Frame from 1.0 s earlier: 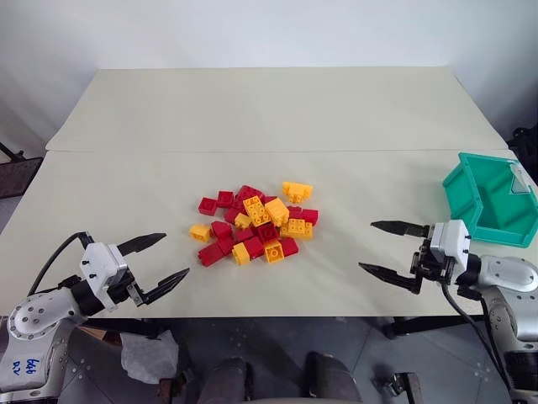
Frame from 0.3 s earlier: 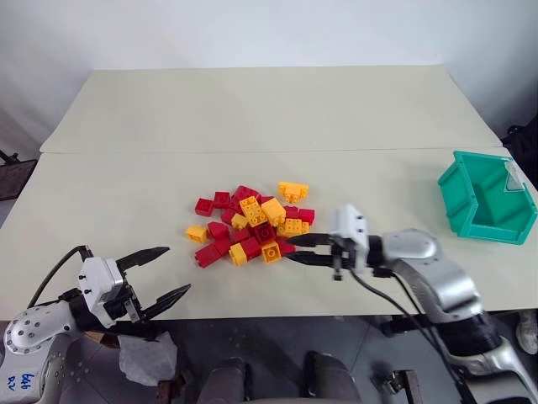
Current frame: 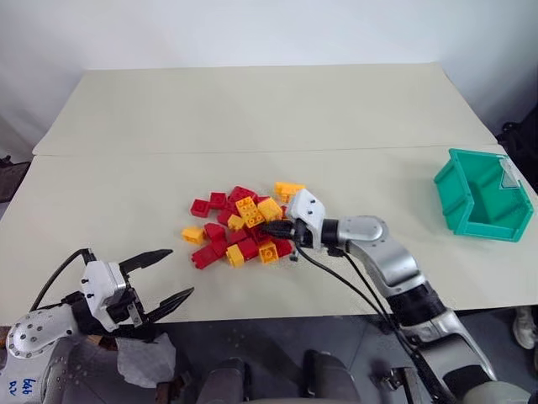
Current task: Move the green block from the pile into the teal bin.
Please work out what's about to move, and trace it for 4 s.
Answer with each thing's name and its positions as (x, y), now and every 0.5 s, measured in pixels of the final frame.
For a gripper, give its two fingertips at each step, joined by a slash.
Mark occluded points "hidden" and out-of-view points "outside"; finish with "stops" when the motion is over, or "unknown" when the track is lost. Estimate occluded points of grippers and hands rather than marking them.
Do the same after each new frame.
green block: hidden (261, 217) (261, 217) (261, 217) (260, 208) (318, 188) (466, 175) (507, 185) (489, 201)
yellow block: (270, 210) (271, 190) (271, 189) (271, 189) (271, 189) (272, 189) (274, 189) (277, 189) (279, 189)
yellow square block: (267, 252) (266, 263) (268, 279) (268, 279) (268, 279) (269, 279) (270, 279) stops
long yellow block: (250, 211) (241, 202) (241, 202) (241, 202) (239, 200) (236, 198) (238, 199) stops
red square block: (259, 233) (260, 242) (267, 257) (267, 257) (267, 257) (268, 256) (270, 256) stops
left gripper: (173, 251)/(195, 288) (174, 245)/(197, 280) (175, 243)/(198, 279) (175, 245)/(199, 280) (179, 243)/(203, 278) (196, 235)/(218, 273) (236, 218)/(250, 260) (238, 215)/(253, 257) (204, 218)/(221, 255)
right gripper: (261, 226)/(261, 230) (257, 212)/(258, 215) (254, 225)/(253, 234) (267, 202)/(260, 225) (263, 195)/(254, 218) (322, 179)/(309, 193) (479, 169)/(453, 175) (516, 182)/(493, 183) (467, 172)/(434, 197)

